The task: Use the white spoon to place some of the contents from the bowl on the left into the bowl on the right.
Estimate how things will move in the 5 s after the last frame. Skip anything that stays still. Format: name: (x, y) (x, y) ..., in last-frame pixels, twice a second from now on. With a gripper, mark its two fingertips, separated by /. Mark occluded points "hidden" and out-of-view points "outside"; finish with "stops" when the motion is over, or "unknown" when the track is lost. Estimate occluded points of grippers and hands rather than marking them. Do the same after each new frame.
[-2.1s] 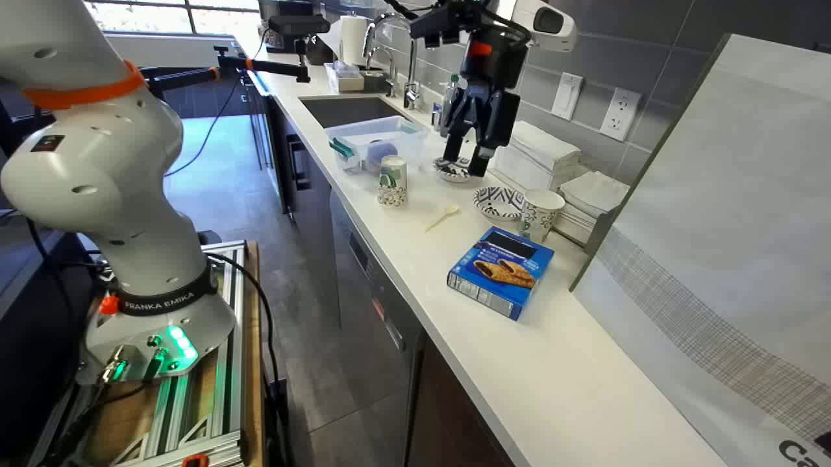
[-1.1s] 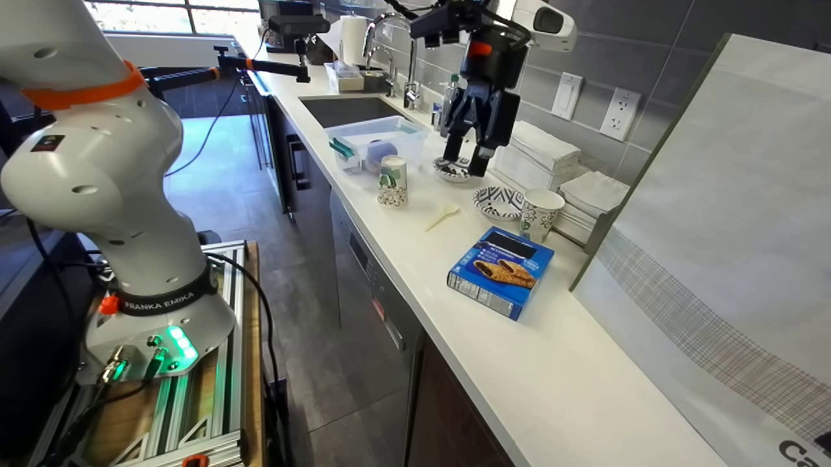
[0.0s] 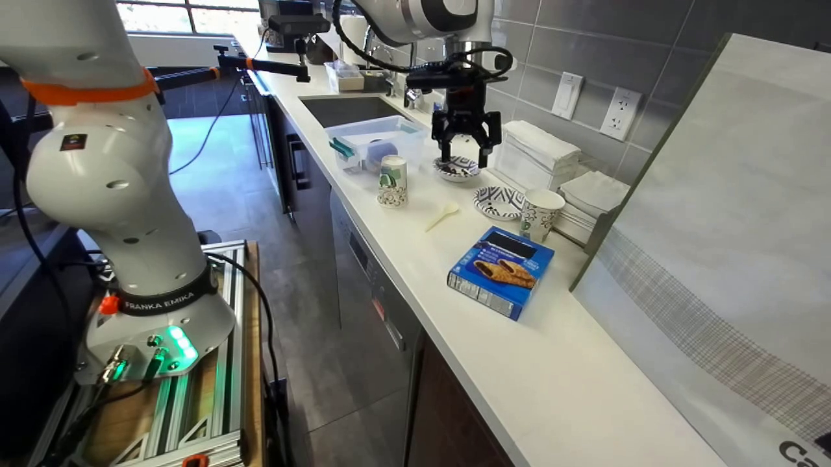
gripper: (483, 168)/(448, 163) (479, 164)/(444, 161) (475, 172)/(441, 171) (469, 189)/(437, 187) (455, 202)/(424, 196) (453, 200)/(424, 192) (465, 212)/(435, 201) (463, 217)/(432, 204) (453, 216)/(426, 205) (442, 220)/(430, 214) (445, 223)/(432, 218)

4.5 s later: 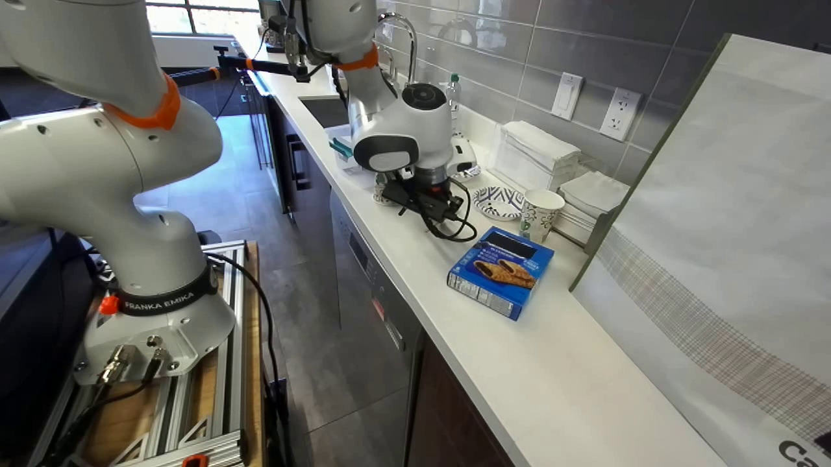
white plastic spoon: hidden hidden hidden hidden hidden hidden (440, 175) (451, 171) (462, 166) (468, 164) (469, 166)
gripper: (442, 220)/(430, 214) (445, 224)/(432, 218) (446, 225)/(428, 218) (439, 220)/(434, 218) (437, 215)/(432, 214) (430, 193)/(426, 192) (440, 182)/(435, 182) (451, 170)/(445, 170) (471, 163)/(466, 163) (471, 160)/(467, 161) (477, 162)/(473, 163)

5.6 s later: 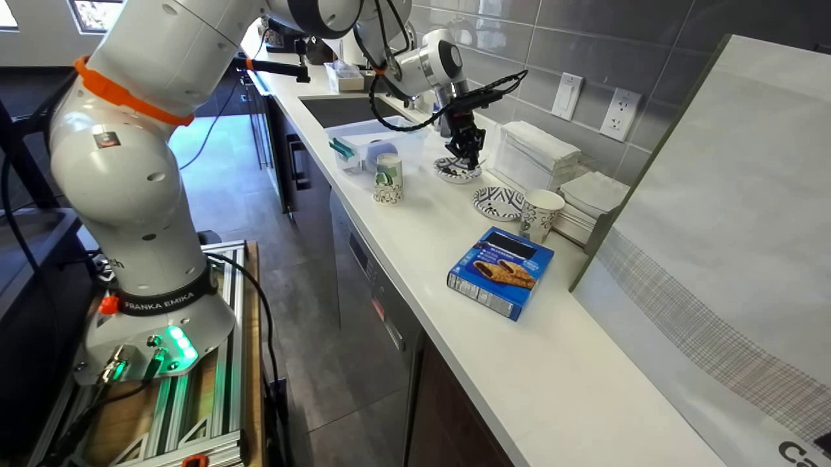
white plastic spoon: (470, 167) (468, 166) (465, 164) (465, 163) (462, 163) (455, 162) (452, 161) (450, 161) (448, 162) (444, 161) (441, 160)
patterned bowl with dark pieces: (457, 170) (455, 168) (453, 165) (453, 165) (453, 165) (450, 164) (445, 162) stops
gripper: (477, 167)/(474, 169) (476, 166)/(473, 167) (472, 162)/(470, 164) (471, 161)/(469, 162) (468, 161)/(466, 162) (459, 158)/(456, 160) (455, 157)/(452, 159) (457, 160)/(455, 162) (454, 162)/(452, 164) (448, 161)/(445, 163) (445, 160)/(443, 161)

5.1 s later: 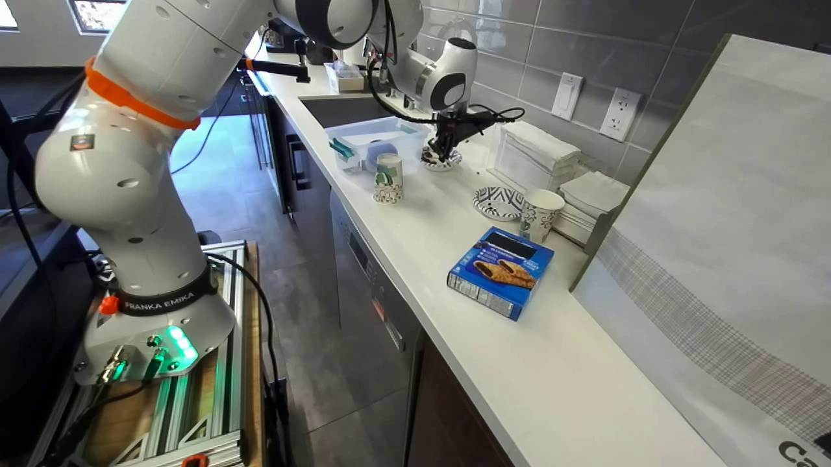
white plastic spoon: (440, 160) (443, 155) (448, 155) (444, 156) (435, 154) (436, 154) (444, 163) (452, 162) (464, 164) (476, 182) (478, 192)
gripper: (446, 159)/(443, 161) (450, 152)/(447, 154) (455, 152)/(451, 153) (447, 153)/(443, 155) (441, 147)/(437, 148) (444, 150)/(440, 151) (447, 168)/(443, 168) (446, 162)/(442, 161) (463, 163)/(460, 162) (474, 189)/(470, 187) (472, 196)/(468, 194)

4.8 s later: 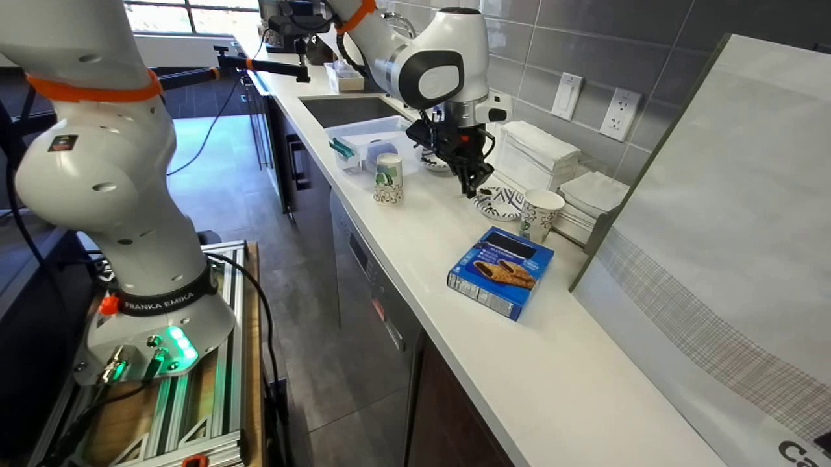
white plastic spoon: (475, 193) (483, 190) (484, 191) (486, 193) (492, 190) (498, 188) (501, 182) (497, 171) (493, 160) (481, 164) (468, 171)
gripper: (471, 197)/(468, 194) (480, 191)/(476, 190) (493, 193)/(489, 192) (487, 191)/(482, 192) (498, 189)/(494, 191) (510, 186)/(506, 189) (502, 180)/(498, 184) (501, 176)/(497, 180) (497, 155)/(493, 158) (483, 149)/(479, 151) (468, 164)/(464, 165)

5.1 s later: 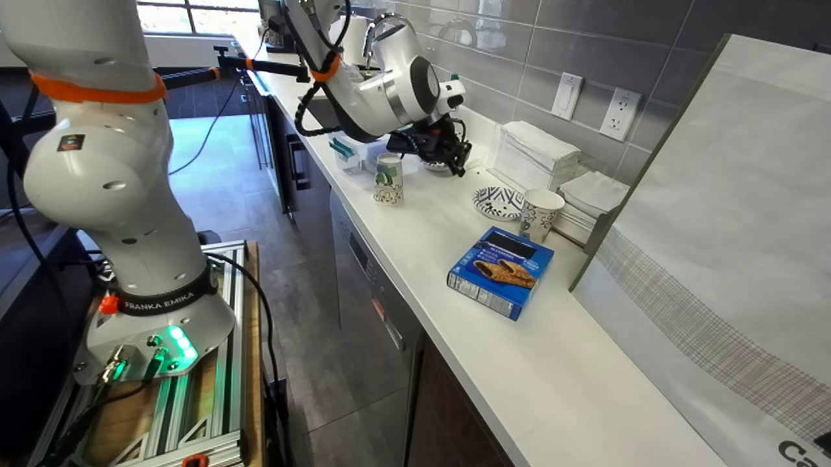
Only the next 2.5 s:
white plastic spoon: (465, 173) (445, 192) (444, 197) (444, 205) stops
gripper: (462, 173)/(458, 173) (440, 194)/(437, 193) (440, 197)/(436, 195) (440, 205)/(437, 203) (445, 205)/(432, 198) (440, 184)/(415, 172)

